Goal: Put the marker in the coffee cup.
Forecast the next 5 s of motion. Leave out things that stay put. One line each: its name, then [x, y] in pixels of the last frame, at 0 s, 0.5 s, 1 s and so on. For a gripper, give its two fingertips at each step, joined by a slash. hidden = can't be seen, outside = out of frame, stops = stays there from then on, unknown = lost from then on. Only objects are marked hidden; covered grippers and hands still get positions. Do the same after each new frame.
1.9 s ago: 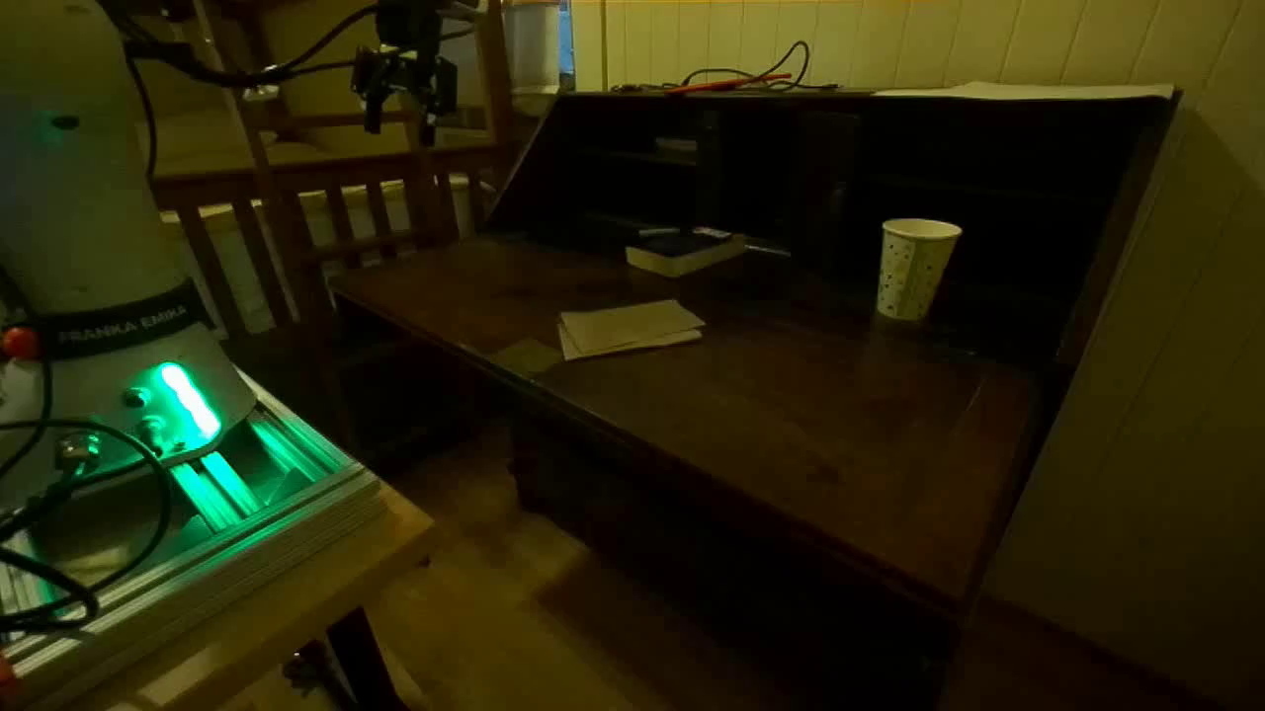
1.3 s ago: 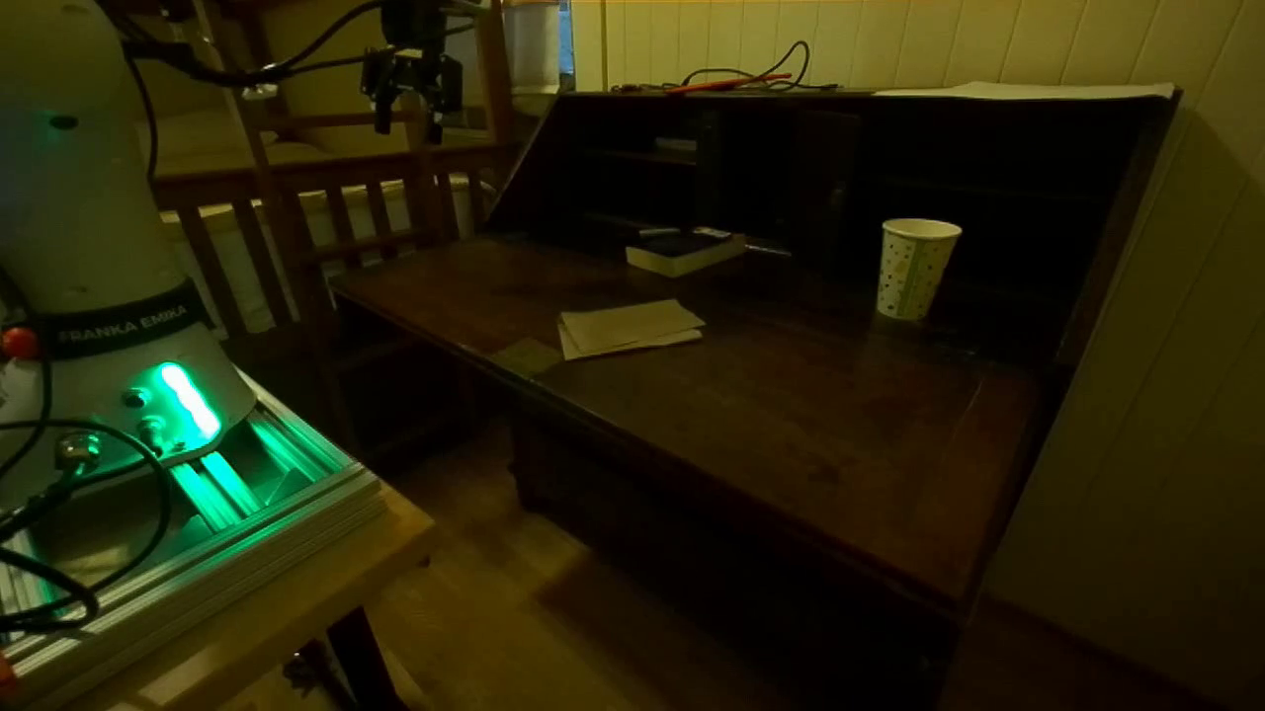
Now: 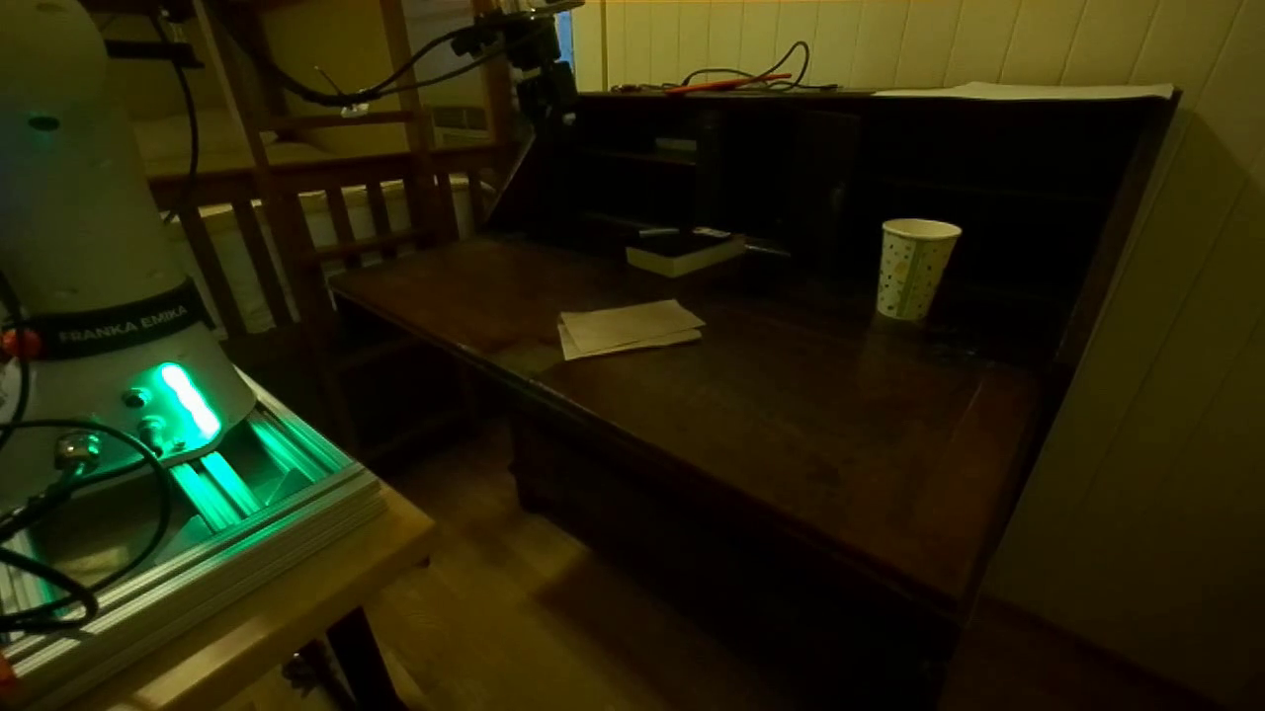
gripper: [572, 140]/[548, 145] [550, 122]/[517, 126] [556, 120]/[519, 121] [559, 127]/[523, 127] [572, 144]/[555, 138] [620, 189]/[618, 176] [627, 200]/[626, 187] [615, 229]/[611, 216] [633, 235]/[626, 224] [637, 241]/[631, 234] [637, 242]/[634, 239]

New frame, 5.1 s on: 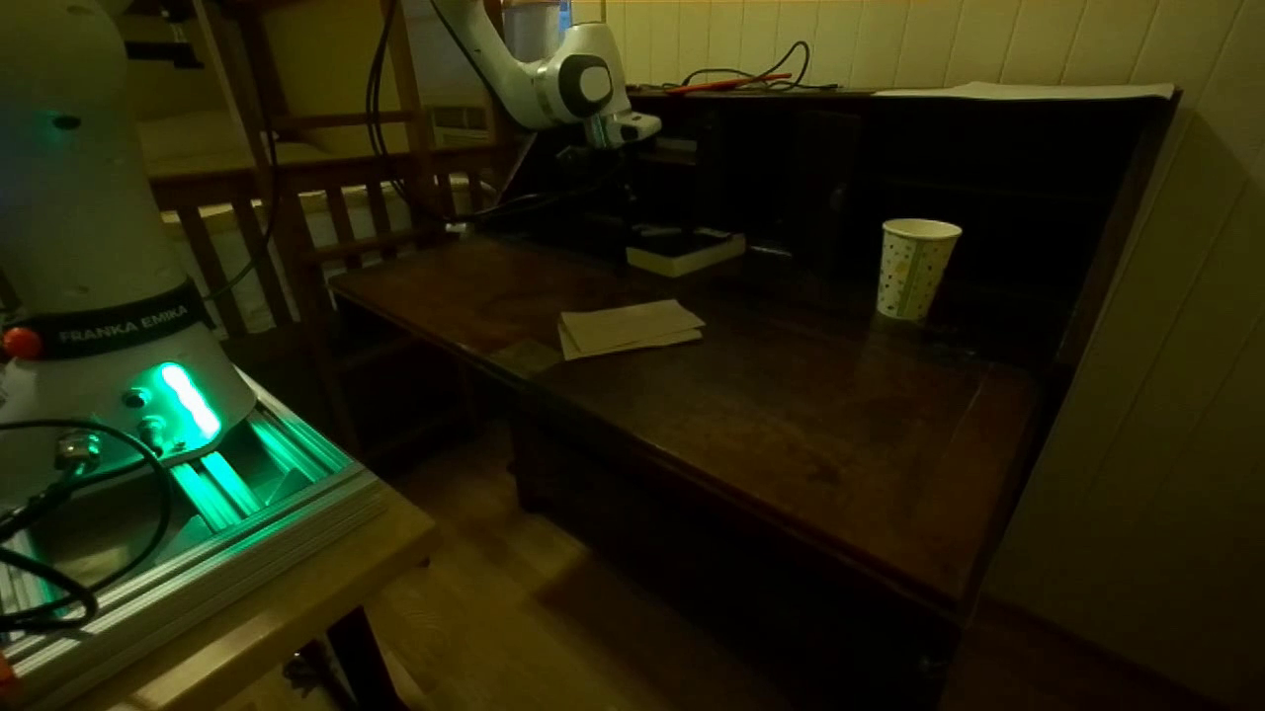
grey marker: [654, 231] [658, 201] [658, 185] [657, 178] [664, 175] [673, 172] [682, 168] [745, 145] [773, 91] [807, 100] [892, 118]
gripper: [637, 242]/[634, 239] [636, 216]/[633, 214] [638, 185]/[639, 182] [629, 183]/[633, 182] [635, 185]/[639, 184] [646, 177]/[650, 171] [657, 177]/[661, 171] [719, 153]/[726, 145] [741, 95]/[751, 83] [780, 99]/[793, 87] [874, 109]/[894, 98]

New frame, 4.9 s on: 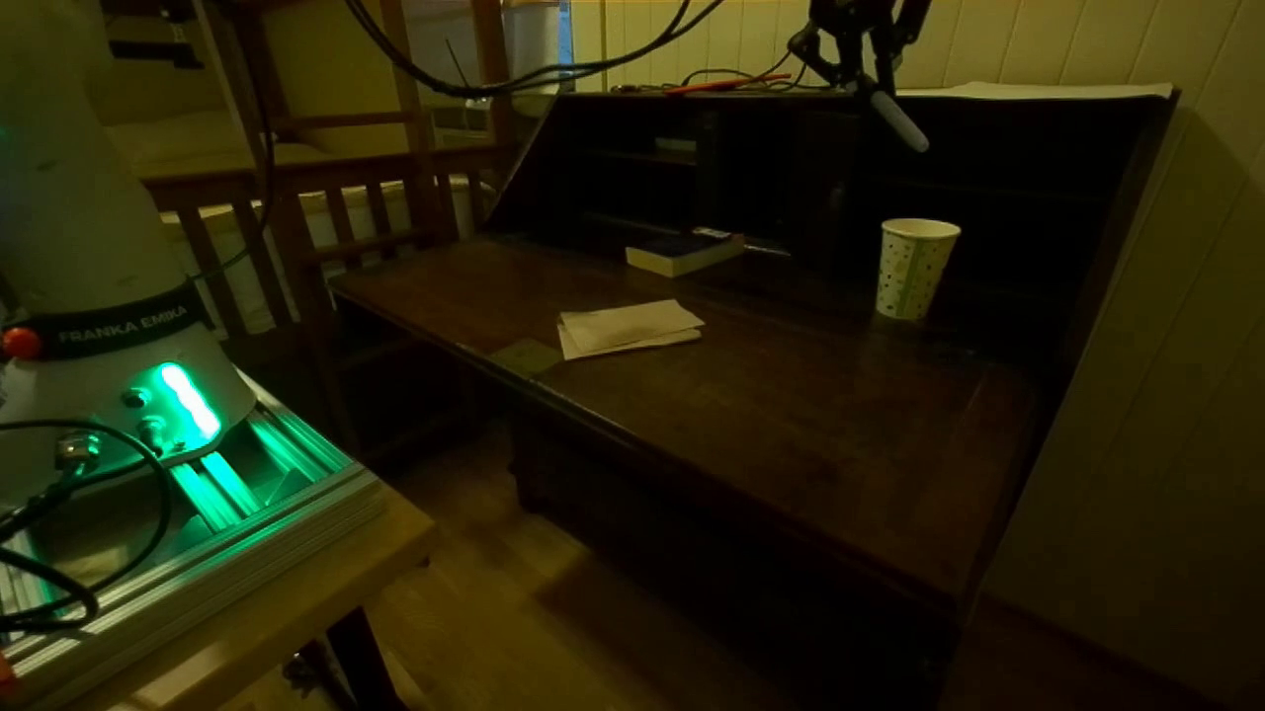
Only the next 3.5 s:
grey marker: [893, 117] [886, 126] [915, 113] [919, 108] [909, 127] [910, 171] [914, 213] [910, 258]
gripper: [864, 105]/[883, 95] [866, 115]/[886, 106] [895, 64]/[916, 56] [904, 81]/[925, 73] [889, 81]/[909, 77] [892, 146]/[910, 144] [908, 152]/[927, 149] [914, 173]/[939, 172]

